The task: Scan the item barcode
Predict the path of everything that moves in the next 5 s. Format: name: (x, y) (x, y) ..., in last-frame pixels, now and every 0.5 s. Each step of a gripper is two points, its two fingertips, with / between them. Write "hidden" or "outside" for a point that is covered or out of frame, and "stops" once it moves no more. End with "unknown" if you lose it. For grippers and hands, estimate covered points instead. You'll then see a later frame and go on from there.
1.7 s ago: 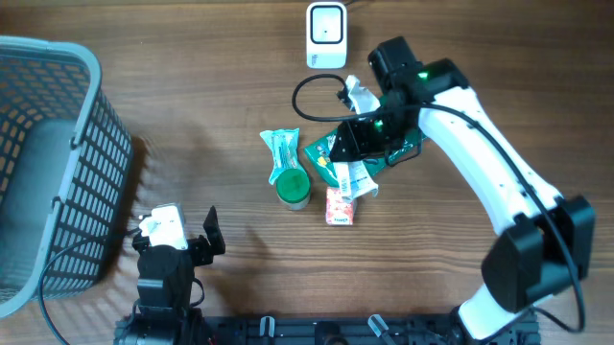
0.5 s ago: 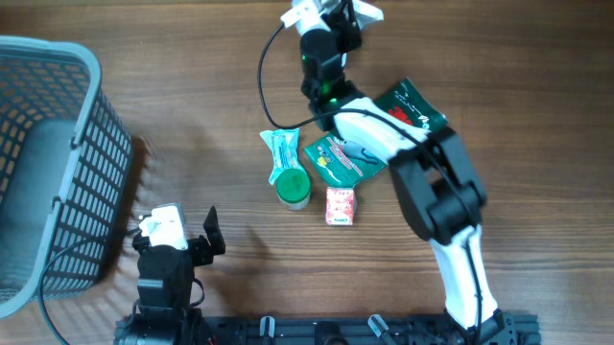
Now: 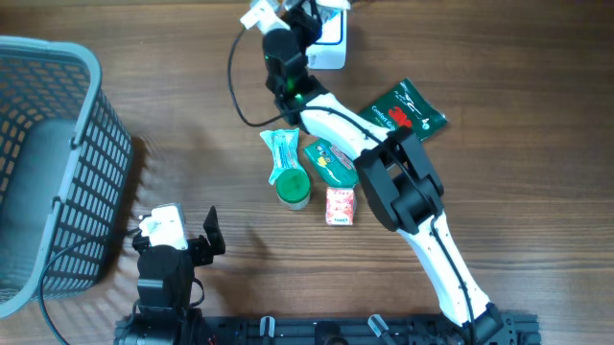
white pouch: (324, 4) (511, 98) (588, 138) stops
green 3M glove package: (375, 135) (375, 135) (375, 135) (375, 135) (375, 135) (359, 126) (415, 210) (408, 242) (403, 222) (403, 199) (402, 196)
pink tissue pack: (340, 206) (340, 206) (340, 206) (340, 206) (340, 206) (343, 206) (345, 252) (341, 264) stops
robot's right gripper: (300, 0)/outside (531, 67)/(546, 62) (528, 65)/(566, 96) (495, 115)/(541, 152) (378, 147)/(406, 177) (383, 119)/(384, 121) (474, 189)/(474, 190) (465, 244)/(465, 244) (454, 184)/(455, 184) (423, 205)/(423, 206) (437, 185)/(437, 185)

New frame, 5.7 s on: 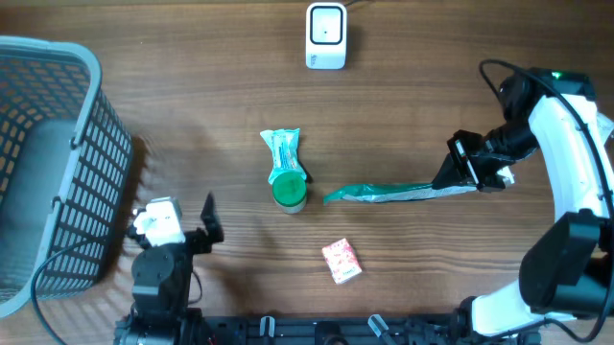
green 3M glove package: (401, 193) (403, 194) (409, 196) (398, 183) (386, 167) (371, 169) (344, 174) (334, 185) (333, 174) (340, 159) (347, 154)
robot's left gripper: (158, 204)/(208, 197) (271, 178)/(277, 178) (336, 236)/(338, 192) (358, 197)/(358, 188) (347, 168)/(347, 168) (341, 177)/(341, 177) (314, 176)/(314, 176) (298, 173)/(298, 173) (298, 167)/(298, 167) (286, 174)/(275, 126) (271, 89)/(254, 72)
robot's right gripper: (435, 187)/(435, 187) (437, 187)/(437, 187) (442, 190)/(442, 190) (424, 178)/(424, 178) (426, 71)/(454, 100) (428, 134)/(480, 91) (352, 178)/(385, 138) (356, 210)/(390, 163) (336, 189)/(344, 176) (358, 172)/(359, 172) (351, 176)/(352, 175)

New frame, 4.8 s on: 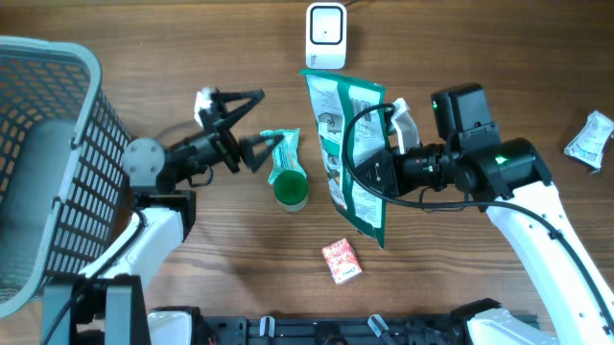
green 3M glove package: (347, 153) (346, 154) (371, 87) (384, 32) (370, 32) (448, 68) (526, 104) (588, 132) stops
small jar with green lid: (291, 191) (291, 191) (291, 191) (291, 191) (291, 191) (291, 191) (291, 191) (291, 191) (291, 191) (293, 192) (305, 198)
robot's left gripper: (280, 130)/(263, 96) (219, 52)/(238, 55) (46, 209)/(120, 204) (54, 220)/(126, 208) (99, 281)/(163, 264) (105, 299)/(168, 280) stops
robot's right gripper: (354, 175)/(354, 175) (352, 176)/(352, 176) (388, 112)/(389, 112) (395, 29)/(396, 29) (366, 29)/(367, 29) (401, 22)/(401, 22) (533, 86)/(533, 86) (565, 120)/(601, 141) (383, 86)/(419, 118) (271, 176)/(316, 190) (292, 202)/(320, 198)

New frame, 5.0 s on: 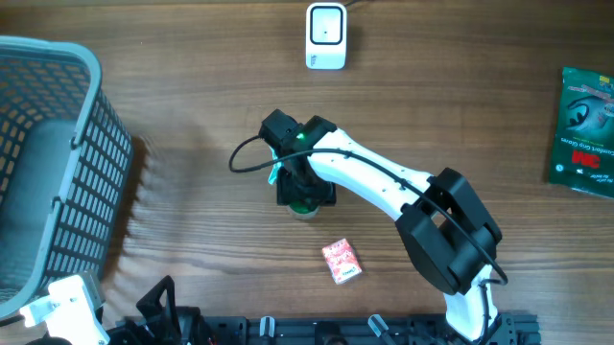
small jar with green lid: (303, 199) (331, 183) (341, 184) (346, 191) (354, 197) (353, 198) (347, 199) (335, 194) hidden hidden hidden
robot's right gripper: (290, 202)/(319, 201) (311, 173)/(353, 147) (322, 155)/(333, 200) (334, 175)/(354, 196) (321, 176)/(372, 178) (332, 188)/(364, 220) (339, 194)/(359, 215) (311, 174)/(334, 194) (296, 131)/(314, 143) (317, 21)/(343, 23) (330, 2)/(363, 4)

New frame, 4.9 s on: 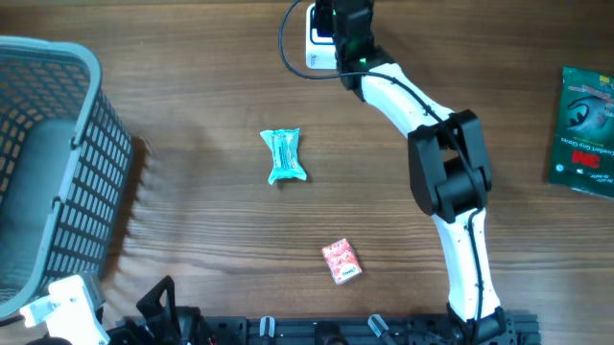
green 3M glove package: (588, 132) (588, 132) (588, 132) (588, 132) (588, 132) (588, 132) (590, 129) (593, 124) (596, 118) stops
small jar with green lid: hidden (383, 67) (381, 73) (379, 72) (415, 82) (495, 106) (537, 126) (554, 144) (571, 161) (581, 167) (586, 167)
robot's right gripper: outside (464, 49)/(507, 70) (372, 69)/(407, 47) (365, 91)/(391, 64) (370, 92)/(392, 78) (454, 90)/(482, 100) (529, 153)/(554, 177) (503, 133)/(532, 160) (532, 158)/(554, 176) (564, 118)/(601, 157) (262, 155)/(306, 142)

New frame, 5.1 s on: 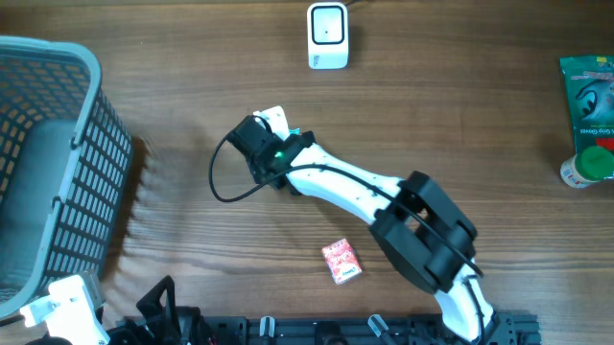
teal wipes packet: (283, 156) (304, 160) (318, 167) (301, 141) (271, 148) (270, 139) (309, 36) (383, 49) (464, 95) (544, 141) (560, 150)
robot's right gripper: (265, 159)/(305, 145) (297, 162)/(299, 161) (309, 163)/(311, 165) (317, 136)/(319, 136) (270, 154)/(269, 152) (267, 157)/(266, 156) (316, 47)/(319, 46) (361, 46)/(364, 44) (560, 130)/(564, 131) (494, 66)/(547, 90) (392, 201)/(427, 226)

